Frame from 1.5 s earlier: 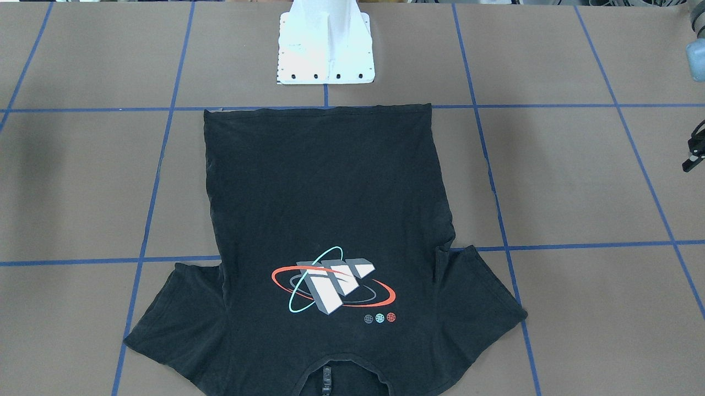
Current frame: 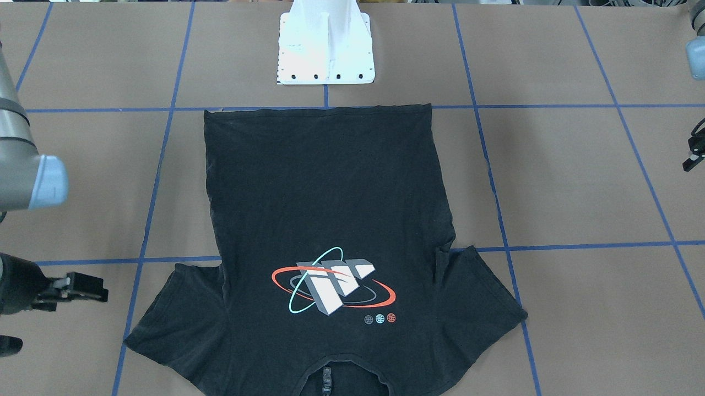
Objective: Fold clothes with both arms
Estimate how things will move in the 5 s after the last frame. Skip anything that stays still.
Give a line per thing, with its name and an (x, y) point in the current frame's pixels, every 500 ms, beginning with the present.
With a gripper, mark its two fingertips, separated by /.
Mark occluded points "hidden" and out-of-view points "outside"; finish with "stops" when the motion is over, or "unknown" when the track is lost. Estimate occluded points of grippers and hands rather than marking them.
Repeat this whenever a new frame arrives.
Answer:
robot's right gripper: (108, 298)/(62, 306) (145, 336)/(101, 337) (150, 340)/(108, 340) (148, 338)/(112, 338) (145, 338)/(118, 338) (141, 339)/(123, 339) (130, 341)/(130, 341) (136, 312)/(136, 312) (191, 307)/(190, 307) (255, 308)/(254, 308) (278, 304)/(278, 304)

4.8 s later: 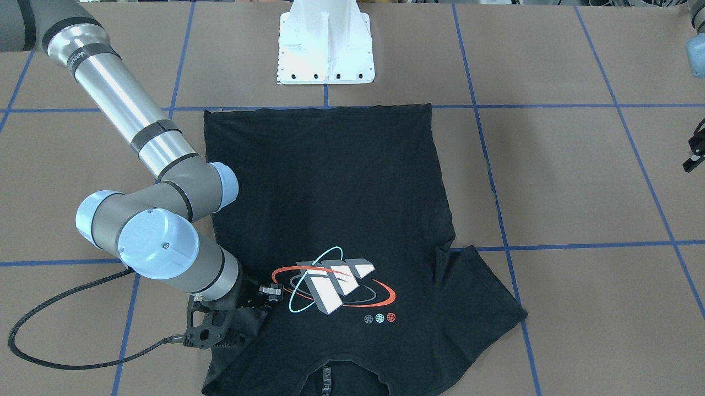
robot's left gripper: outside/(687, 171) outside/(688, 179) outside/(673, 226) (624, 273)/(582, 257) (555, 307)/(518, 290) (551, 314)/(521, 302) (544, 317)/(523, 309) (540, 322)/(519, 315) (534, 320)/(515, 313) (528, 319)/(516, 314) (519, 318)/(519, 318)
robot's right gripper: (272, 305)/(272, 305) (283, 305)/(283, 305) (305, 308)/(276, 309) (313, 290)/(270, 291) (265, 271)/(225, 274) (249, 259)/(210, 262) stops

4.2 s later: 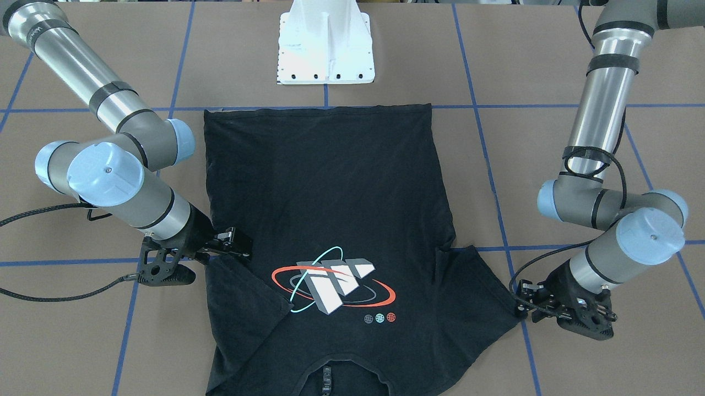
robot's left gripper: (533, 320)/(514, 313) (521, 317)/(520, 317) (516, 312)/(516, 312) (496, 296)/(496, 296) (439, 290)/(439, 290) (409, 303)/(409, 303) (404, 308)/(402, 308) (416, 298)/(380, 289) (430, 275)/(392, 263) (424, 268)/(387, 255) (421, 265)/(383, 251)
robot's right gripper: (249, 258)/(210, 261) (249, 258)/(211, 261) (250, 258)/(211, 261) (249, 259)/(210, 261) (248, 260)/(210, 262) (245, 262)/(207, 264) (245, 263)/(207, 265) (254, 254)/(218, 252) (244, 198)/(214, 192) (216, 139)/(189, 130) (221, 120)/(195, 109)

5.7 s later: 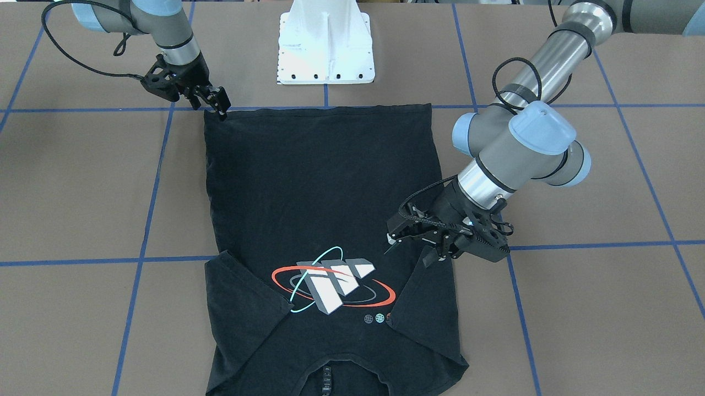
robot's left gripper: (422, 265)/(384, 252) (422, 266)/(385, 252) (424, 265)/(387, 252) (430, 252)/(394, 242) (446, 197)/(416, 192) (438, 137)/(409, 138) (440, 122)/(414, 124) (432, 110)/(410, 114) (436, 107)/(415, 111) (431, 104)/(413, 107) (425, 104)/(417, 105)
robot's right gripper: (223, 119)/(199, 109) (221, 121)/(200, 111) (214, 119)/(206, 116) (212, 115)/(211, 114) (207, 103)/(206, 102) (206, 94)/(205, 94) stops

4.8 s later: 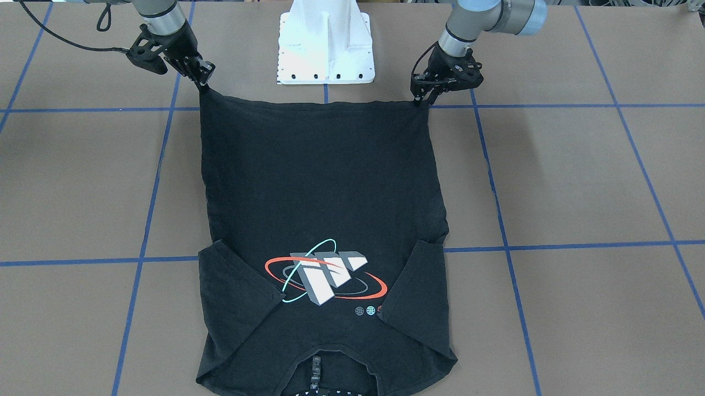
black T-shirt with logo: (323, 250) (322, 248) (321, 241) (321, 222) (322, 239) (323, 257) (324, 270) (324, 273) stops
robot's left gripper: (429, 103)/(414, 106) (421, 104)/(421, 104) (419, 85)/(419, 85) (415, 58)/(414, 58) (424, 90)/(424, 90) (452, 154)/(452, 154) (460, 204)/(459, 204) (462, 224)/(461, 224) (468, 215)/(467, 216) (480, 196)/(479, 196) (478, 215)/(478, 216)
robot's right gripper: (206, 91)/(205, 91) (206, 91)/(205, 91) (204, 82)/(203, 82) (201, 65)/(200, 65) (202, 92)/(201, 92) (188, 156)/(187, 155) (164, 214)/(163, 213) (157, 248)/(156, 248) (150, 231)/(149, 230) (137, 216)/(136, 215) (136, 245)/(134, 244)

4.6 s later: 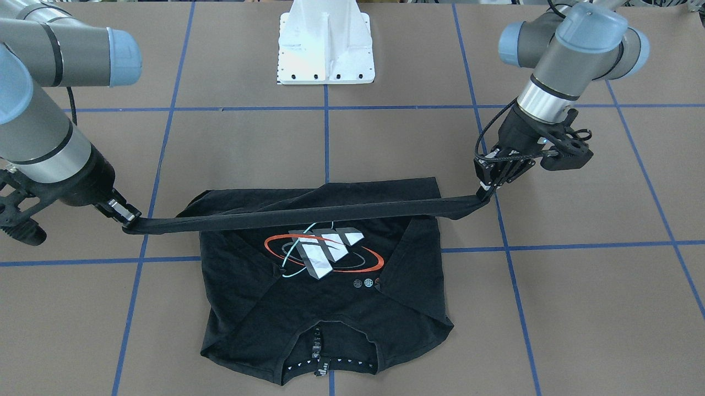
robot's left gripper: (482, 199)/(481, 199) (476, 225)/(476, 225) (469, 260)/(468, 260) (474, 279)/(474, 279) (475, 281)/(475, 281) (476, 286)/(476, 286) (492, 291)/(475, 297) (486, 293)/(465, 301) (481, 292)/(461, 299) stops
robot's right gripper: (133, 223)/(132, 223) (138, 254)/(137, 253) (156, 274)/(155, 273) (167, 282)/(165, 281) (172, 306)/(171, 305) (176, 318)/(175, 317) (199, 334)/(169, 315) (195, 290)/(166, 265) (207, 226)/(181, 208) (218, 212)/(193, 198) (213, 206)/(206, 202)

